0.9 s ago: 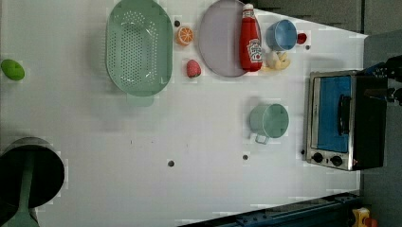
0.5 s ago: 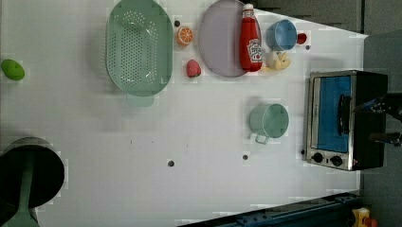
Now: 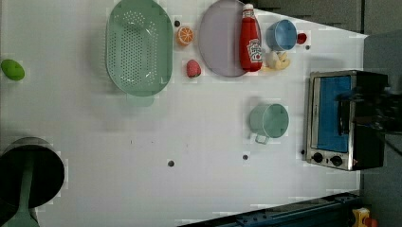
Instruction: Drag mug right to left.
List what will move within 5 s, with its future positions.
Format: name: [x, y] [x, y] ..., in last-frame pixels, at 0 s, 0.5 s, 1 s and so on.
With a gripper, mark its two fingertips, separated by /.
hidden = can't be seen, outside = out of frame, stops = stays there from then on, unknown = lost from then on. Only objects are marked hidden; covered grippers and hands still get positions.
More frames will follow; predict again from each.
green mug: [269, 122] [269, 122] [269, 122] [268, 122] [262, 123] [254, 124] [243, 126] [232, 128] [219, 129] [204, 130] [186, 131]
black robot gripper: [336, 98]/[352, 121] [278, 116]/[284, 123] [251, 121]/[255, 124] [244, 122]/[251, 124] [238, 123]/[246, 124] [233, 124]/[240, 125] [223, 126]/[230, 126] [212, 128]/[218, 128] [199, 125]/[205, 127] [181, 128]/[188, 129] [161, 130]/[168, 132]

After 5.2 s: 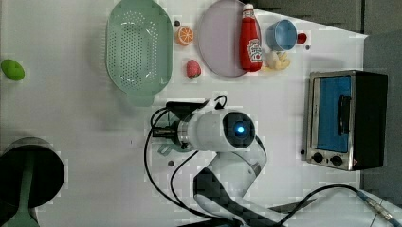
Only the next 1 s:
black robot gripper: [152, 131]/[160, 132] [148, 132]/[159, 133] [197, 119]/[204, 122]

